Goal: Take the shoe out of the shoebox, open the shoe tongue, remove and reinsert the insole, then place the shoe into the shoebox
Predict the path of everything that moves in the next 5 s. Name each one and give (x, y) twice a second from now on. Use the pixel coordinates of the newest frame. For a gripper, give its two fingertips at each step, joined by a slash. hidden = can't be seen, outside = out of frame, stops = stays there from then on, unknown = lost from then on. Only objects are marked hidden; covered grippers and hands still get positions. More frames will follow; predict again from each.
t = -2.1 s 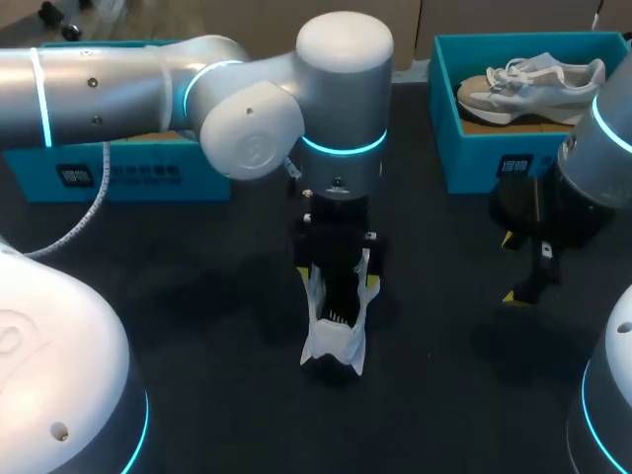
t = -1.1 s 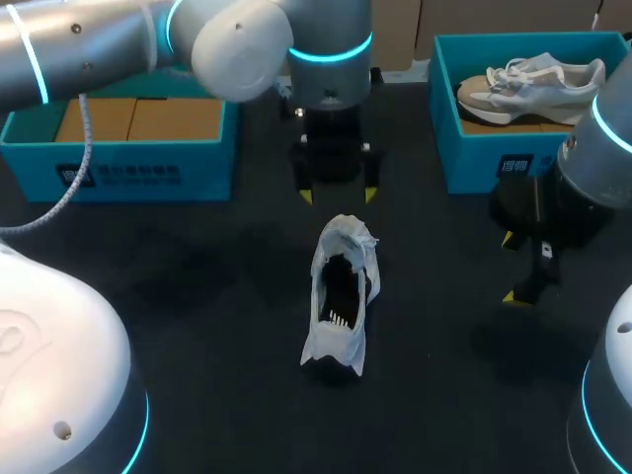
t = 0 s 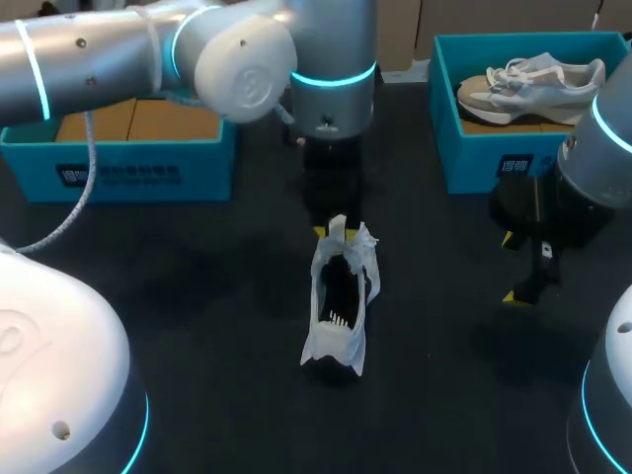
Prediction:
robot's left gripper: (346, 236)/(327, 235) (345, 238)/(329, 237) (340, 266)/(328, 265) (337, 268)/(322, 268) (345, 277)/(326, 278) (341, 278)/(286, 294) (338, 282)/(287, 312) (341, 301)/(314, 344) (338, 311)/(319, 358) (338, 331)/(322, 378) (338, 347)/(329, 383)

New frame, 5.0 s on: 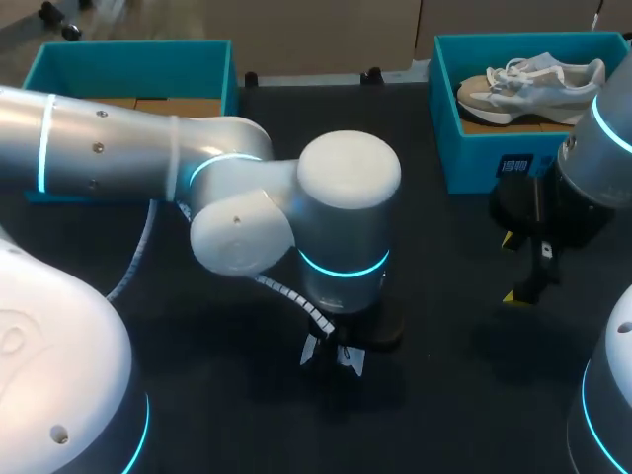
white sneaker with black logo: (340, 300) (348, 296) (346, 257) (304, 191) (253, 119) (200, 57) (143, 31) (97, 12) (96, 20) (103, 26) (112, 34)
robot's left gripper: (338, 347)/(329, 383) (336, 363)/(333, 372) (329, 324)/(326, 332) (276, 242)/(273, 250) (201, 132)/(197, 138) (184, 106)/(180, 111) (122, 50)/(119, 56) (66, 38)/(63, 43) (47, 44)/(40, 48) (42, 51)/(32, 54) (21, 45)/(11, 45)

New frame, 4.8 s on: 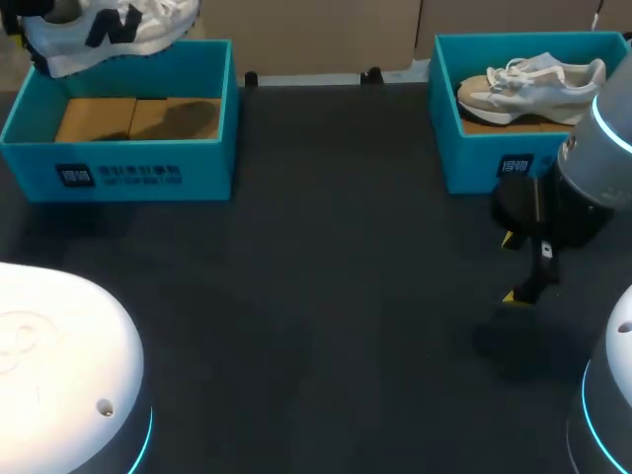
white sneaker with black logo: (112, 30) (112, 41) (112, 53) (115, 67) (122, 84) (129, 102) (131, 113) (131, 121) (132, 129) (132, 135) (132, 137)
robot's left gripper: (31, 43)/(21, 45) (21, 42)/(11, 41) (29, 45)/(19, 44) (32, 56)/(22, 55) (51, 83)/(42, 82) (59, 99)/(50, 98) (49, 110)/(39, 108) (55, 127)/(46, 126) (57, 134)/(48, 132) (59, 145)/(50, 144) (62, 151)/(51, 149)

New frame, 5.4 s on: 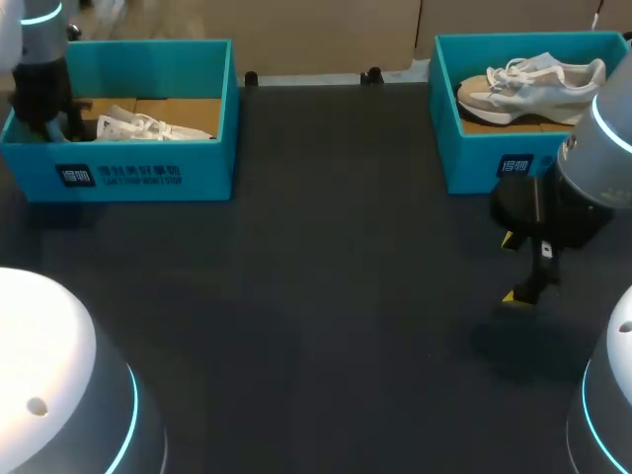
robot's left gripper: (74, 146)/(49, 143) (74, 119)/(28, 115) (48, 107)/outside (36, 128)/outside (29, 132)/outside stops
robot's right gripper: (511, 301)/(509, 252) (511, 301)/(509, 252) (511, 301)/(509, 252) (511, 301)/(509, 252) (533, 260)/(542, 216) (546, 201)/(571, 168) (562, 158)/(600, 135) (567, 96)/(615, 91) (565, 77)/(616, 72) (571, 63)/(621, 57) (577, 53)/(628, 45)

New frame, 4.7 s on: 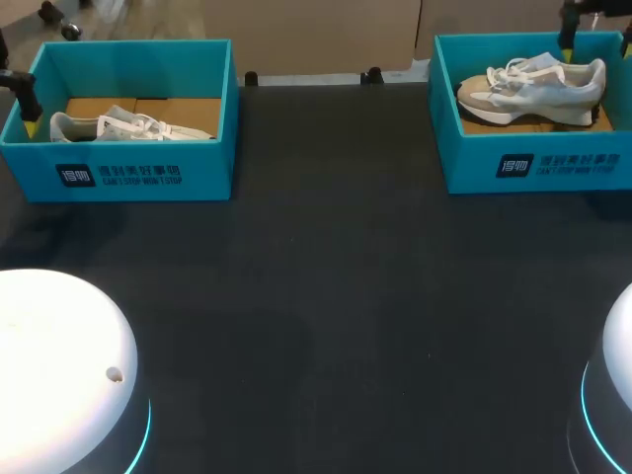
robot's right gripper: (570, 61)/(620, 55) (573, 55)/(623, 48) (571, 66)/(619, 58) (573, 77)/(619, 69) (577, 79)/(615, 73) (582, 85)/(613, 80) (586, 90)/(606, 87) (583, 90)/(611, 86) (578, 101)/(611, 97) (584, 102)/(604, 101) (590, 93)/(598, 92)

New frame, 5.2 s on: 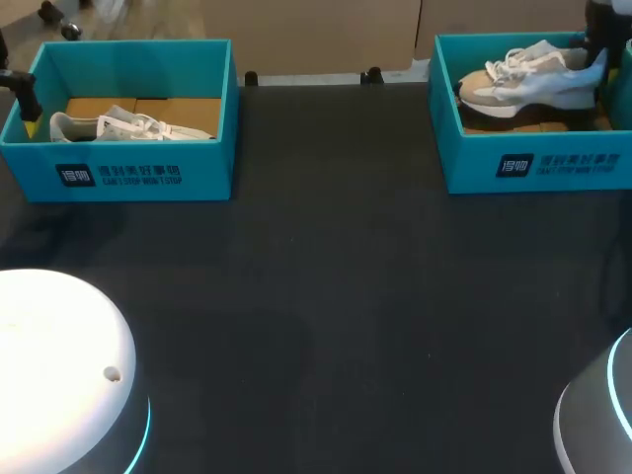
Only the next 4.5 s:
white sneaker with beige toe: (533, 80) (540, 55) (546, 31) (553, 6) (507, 12) (479, 27) (471, 56) (445, 109) (414, 167) (386, 224)
robot's right gripper: (598, 80)/(606, 79) (619, 50)/(628, 48) outside outside outside (578, 15)/(591, 13) (581, 33)/(593, 31) (531, 129)/(544, 129) (537, 138)/(549, 138) (493, 212)/(504, 212)

